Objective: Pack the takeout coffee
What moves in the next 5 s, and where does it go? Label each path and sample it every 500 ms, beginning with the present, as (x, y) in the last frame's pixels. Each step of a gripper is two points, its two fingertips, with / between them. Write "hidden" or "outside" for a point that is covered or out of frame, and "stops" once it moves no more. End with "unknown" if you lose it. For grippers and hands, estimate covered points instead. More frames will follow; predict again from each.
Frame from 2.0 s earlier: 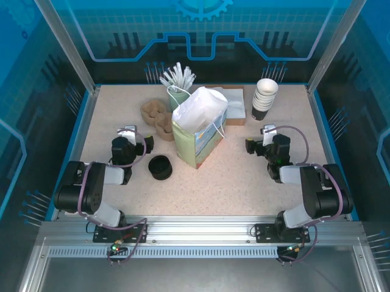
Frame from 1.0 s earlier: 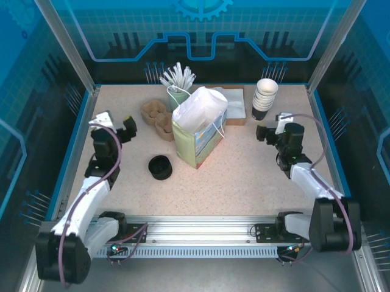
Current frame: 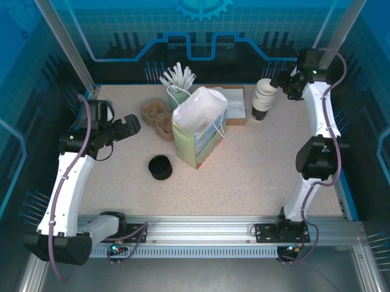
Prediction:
green paper cup: (266, 91) (266, 91) (266, 91) (266, 91) (270, 82) (273, 85) (262, 114) (237, 148) (215, 172) (203, 178) (196, 180)
robot's left gripper: (112, 133)/(135, 124) (115, 133)/(137, 125) (116, 134)/(138, 125) (115, 134)/(138, 125) (114, 133)/(137, 124) (114, 134)/(137, 125) (120, 142)/(141, 134) (127, 156)/(146, 147) (133, 164)/(150, 155) (135, 167)/(152, 157) (136, 168)/(153, 158)
robot's right gripper: (274, 85)/(287, 93) (274, 84)/(283, 89) (275, 87)/(280, 90) (276, 88)/(277, 88) (282, 78)/(282, 79) (290, 75)/(291, 76) (276, 114)/(276, 114) (248, 152)/(248, 152) (226, 166)/(227, 166) (213, 173)/(213, 173) (205, 169)/(205, 169)

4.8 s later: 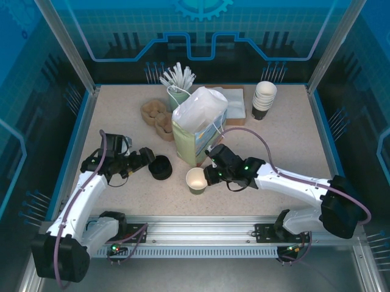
black plastic lid: (160, 165) (160, 165) (160, 165) (160, 165) (160, 165) (160, 165) (161, 164) (161, 163) (161, 162) (161, 160) (175, 163)
robot's left gripper: (136, 168)/(152, 158) (136, 168)/(153, 158) (136, 168)/(153, 159) (139, 170)/(155, 162) (144, 171)/(157, 166) (148, 168)/(156, 166) (149, 167)/(154, 166) (150, 166)/(154, 165) (150, 165)/(152, 165) (149, 163)/(152, 162) (160, 164)/(163, 165)
robot's right gripper: (207, 173)/(207, 173) (204, 168)/(205, 168) (202, 172)/(207, 170) (203, 162)/(214, 159) (225, 155)/(233, 154) (230, 158)/(236, 158) (232, 158)/(236, 158) (233, 158)/(237, 157) (230, 159)/(234, 159) (220, 155)/(224, 155) (202, 159)/(208, 159)

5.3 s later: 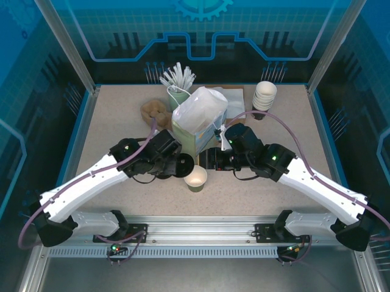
black plastic lid: (183, 165) (194, 165) (197, 164) (204, 162) (210, 160) (221, 160) (233, 161) (235, 164) stops
robot's left gripper: (169, 165)/(172, 165) (181, 164)/(184, 164) (185, 163)/(188, 163) (186, 162)/(189, 162) (189, 159)/(194, 160) (199, 150)/(212, 158) (214, 155)/(221, 170) (221, 155)/(224, 172) (223, 162)/(224, 173) (224, 164)/(224, 173) (225, 167)/(224, 173)
robot's right gripper: (199, 161)/(208, 161) (199, 161)/(208, 162) (202, 160)/(210, 161) (206, 161)/(211, 162) (211, 160)/(213, 160) (231, 157)/(233, 158) (242, 161)/(243, 162) (240, 165)/(241, 166) (240, 167)/(241, 167) stops

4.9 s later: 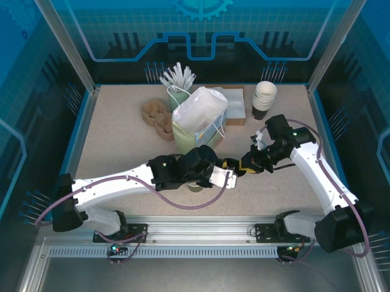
black plastic lid: (235, 167) (234, 167) (233, 166) (228, 161) (219, 159) (207, 165) (196, 170) (192, 171) (193, 172) stops
robot's left gripper: (225, 166)/(224, 173) (224, 167)/(223, 171) (224, 168)/(224, 170) (221, 163)/(221, 166) (209, 161)/(209, 163) (190, 169)/(191, 170) (185, 173)/(187, 174) (184, 174)/(185, 174) (183, 174)/(186, 174) (183, 175)/(186, 175) (183, 177)/(186, 177)
robot's right gripper: (240, 169)/(241, 169) (240, 168)/(241, 169) (238, 166)/(242, 168) (238, 159)/(247, 165) (240, 157)/(249, 162) (238, 158)/(246, 164) (230, 163)/(238, 168) (222, 168)/(230, 171) (214, 169)/(222, 172) (208, 170)/(216, 172) (205, 171)/(214, 174)

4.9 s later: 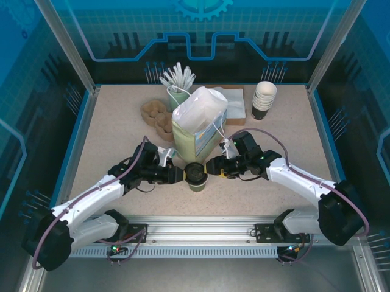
robot's left gripper: (183, 177)/(186, 177) (183, 178)/(187, 177) (180, 177)/(188, 176) (182, 170)/(190, 169) (182, 170)/(191, 170) (183, 173)/(191, 174) (184, 177)/(192, 177) (182, 178)/(191, 179) (181, 170)/(193, 173) (182, 169)/(192, 171) (181, 173)/(190, 175)

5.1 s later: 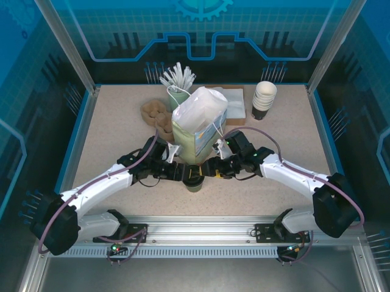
robot's right gripper: (201, 173)/(211, 175) (201, 172)/(210, 174) (201, 172)/(209, 173) (201, 172)/(208, 173) (202, 173)/(209, 174) (202, 173)/(208, 174) (202, 173)/(208, 174) (202, 173)/(208, 174) (204, 173)/(210, 174) (205, 173)/(213, 174) (208, 169)/(218, 169)

